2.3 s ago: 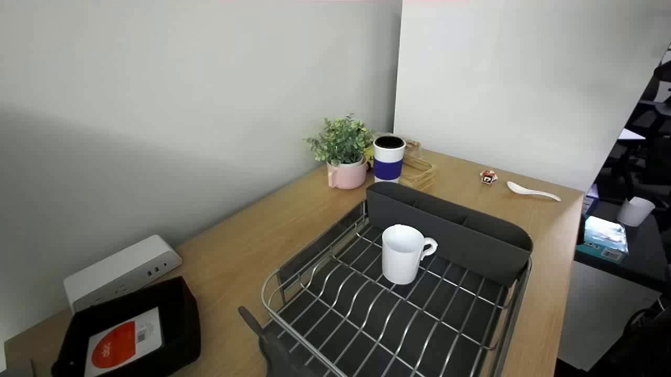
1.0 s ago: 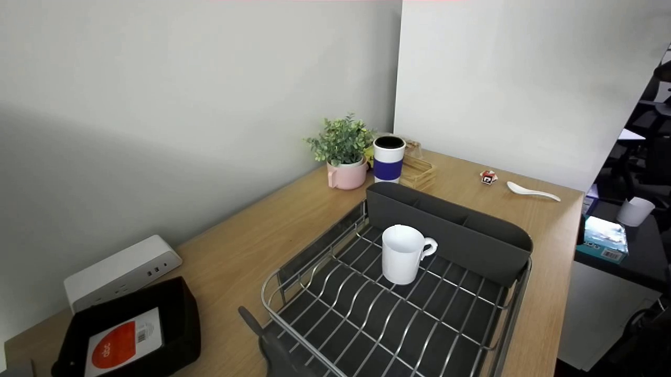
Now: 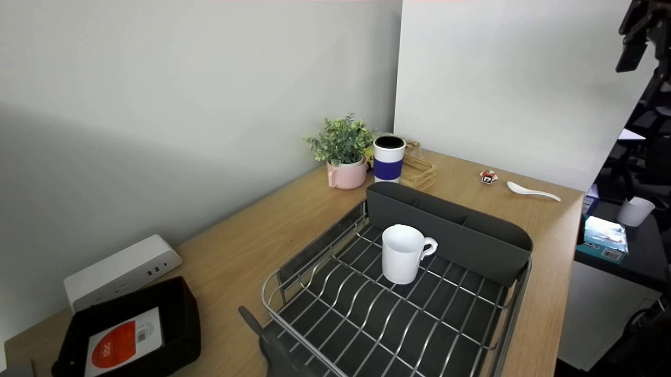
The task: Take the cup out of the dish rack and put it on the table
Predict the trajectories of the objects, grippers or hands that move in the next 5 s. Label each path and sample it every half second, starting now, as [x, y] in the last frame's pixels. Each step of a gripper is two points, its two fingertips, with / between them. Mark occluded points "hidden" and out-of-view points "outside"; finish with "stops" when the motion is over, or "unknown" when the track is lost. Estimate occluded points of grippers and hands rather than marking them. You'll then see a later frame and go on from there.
gripper: [624, 69]/[654, 101] [605, 77]/[632, 108] [584, 78]/[614, 111] [545, 93]/[578, 129] [504, 125]/[530, 159] [502, 126]/[529, 160] [474, 149]/[519, 175] [447, 173]/[497, 193] [435, 191]/[481, 207] [430, 191]/[476, 208] [397, 205]/[437, 226]

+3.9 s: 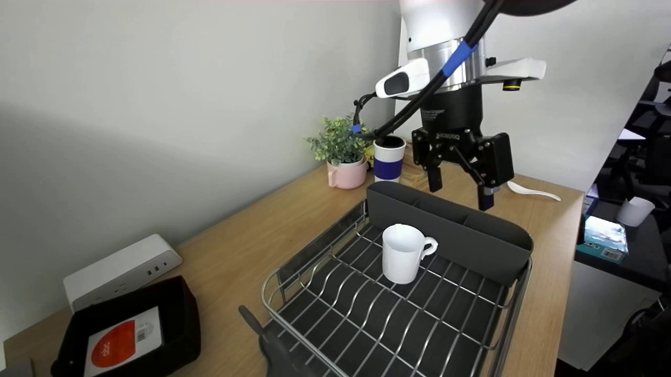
gripper: [436, 190]/[483, 206] [432, 191]/[478, 207] [401, 201]/[442, 222] [381, 221]/[415, 244] [378, 227]/[406, 250] [377, 228]/[406, 251] [380, 234]/[408, 258] [381, 231]/[405, 257] [386, 228]/[413, 259] [394, 236]/[423, 269] [397, 240]/[427, 269]

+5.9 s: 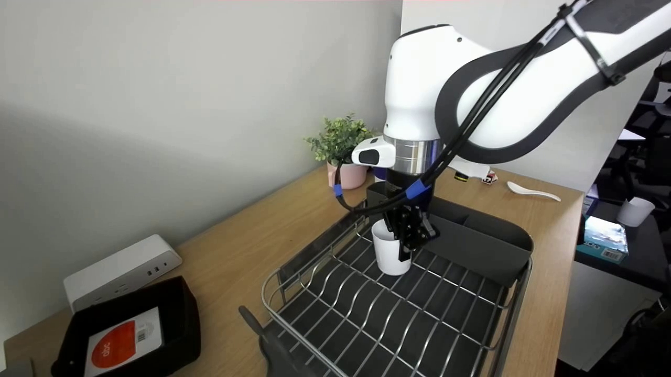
white cup with handle: [395, 246] [400, 243] [423, 223] [441, 208] [442, 209] [456, 178] [478, 107] [495, 64] [503, 69] [515, 72] [532, 71]
gripper: [401, 256]/[404, 259] [406, 255]/[407, 255] [432, 245]/[433, 246] [455, 218]/[457, 219] [455, 224]/[456, 225] [467, 198]/[468, 199] [486, 117]/[487, 118] [496, 69]/[496, 70] [500, 75]/[500, 75] [508, 77]/[508, 78] [533, 69]/[533, 69]

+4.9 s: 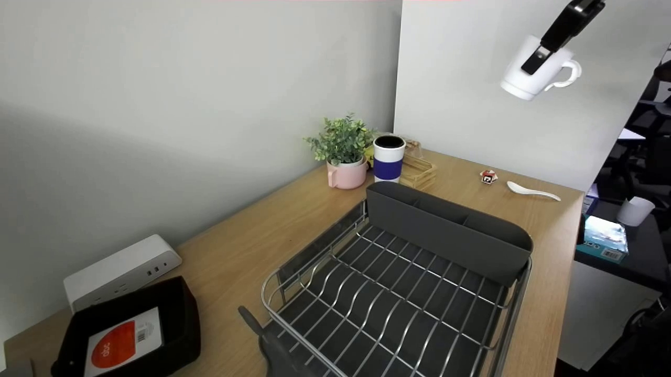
white cup with handle: [537, 69] [518, 76] [497, 100] [483, 119] [484, 126] [487, 149] [481, 165] [471, 170] [469, 176] [469, 184] [469, 184]
gripper: [527, 70]/[527, 70] [510, 73]/[510, 73] [469, 106]/[468, 106] [473, 117]/[473, 118] [474, 121]/[473, 121] [476, 149]/[476, 150] [471, 165]/[470, 165] [460, 172]/[460, 172] [461, 177]/[461, 177] [463, 176]/[459, 178] [466, 172]/[455, 176]

